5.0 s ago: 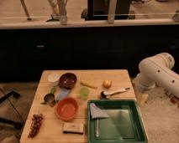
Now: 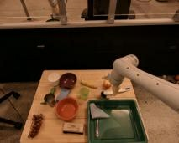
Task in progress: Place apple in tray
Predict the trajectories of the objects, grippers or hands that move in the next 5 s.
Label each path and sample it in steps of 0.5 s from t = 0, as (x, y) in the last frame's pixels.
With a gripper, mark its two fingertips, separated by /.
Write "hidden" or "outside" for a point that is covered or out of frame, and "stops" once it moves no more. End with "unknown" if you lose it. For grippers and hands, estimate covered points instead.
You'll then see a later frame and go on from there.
robot's right gripper: (113, 95)/(102, 80) (113, 92)/(101, 78) (112, 91)/(101, 77) (113, 89)/(102, 76) (112, 88)/(102, 75) (112, 87)/(102, 75) (112, 87)/(102, 75) (112, 87)/(101, 75) (112, 88)/(102, 76) (111, 88)/(101, 76) (111, 89)/(101, 77)

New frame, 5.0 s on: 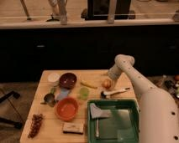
red-yellow apple: (107, 84) (107, 84) (108, 85) (109, 86) (109, 86) (110, 87) (111, 88) (111, 88) (112, 89) (113, 90) (113, 90)
white dish brush with black bristles: (114, 93) (115, 93) (115, 93) (115, 94) (116, 94) (116, 94) (116, 94) (117, 94) stops
robot's right gripper: (111, 89)/(101, 77) (109, 89)/(99, 77) (109, 90)/(99, 78) (106, 89)/(100, 81) (104, 86)/(102, 84) (104, 86)/(103, 85) (106, 89)/(103, 85) (107, 90)/(104, 86) (109, 91)/(106, 87) (110, 91)/(107, 88) (111, 93)/(109, 90)

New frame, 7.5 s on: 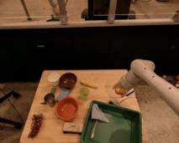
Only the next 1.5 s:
red-yellow apple: (119, 90) (118, 95) (117, 99) (119, 103)
robot's right gripper: (117, 93)/(116, 92) (116, 96)/(114, 95) (115, 101)/(113, 100) (116, 105)/(115, 103)

